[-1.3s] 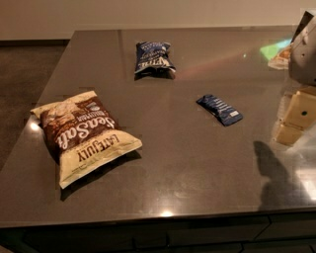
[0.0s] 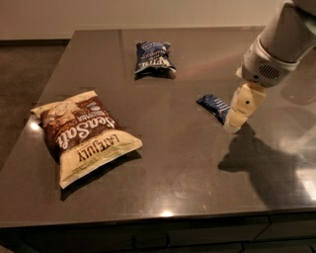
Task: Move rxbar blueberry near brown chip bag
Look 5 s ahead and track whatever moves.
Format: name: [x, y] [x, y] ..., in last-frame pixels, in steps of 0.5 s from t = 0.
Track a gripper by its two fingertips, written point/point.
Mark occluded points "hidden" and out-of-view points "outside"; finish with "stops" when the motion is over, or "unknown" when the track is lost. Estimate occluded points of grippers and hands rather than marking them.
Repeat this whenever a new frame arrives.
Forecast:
blue RXBAR snack bar: [220, 109] [220, 109] [220, 109] [220, 109] [220, 109] [220, 109] [221, 108] [197, 105] [170, 104] [149, 104] [140, 111]
robot gripper: [230, 130]/[238, 95] [216, 126]/[227, 95] [207, 126]/[220, 97] [208, 126]/[221, 99] [209, 122]/[219, 102] [212, 114]/[218, 104] [213, 111]/[217, 105] [189, 109]/[194, 102] [164, 109]/[168, 101] [144, 109]/[148, 101] [136, 116]/[139, 107]

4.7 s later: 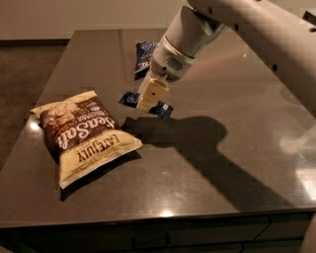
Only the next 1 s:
blue RXBAR snack bar: [146, 105] [140, 115] [141, 127]
robot gripper: [142, 110]/[145, 102] [136, 119]/[140, 105] [138, 128]/[142, 99]

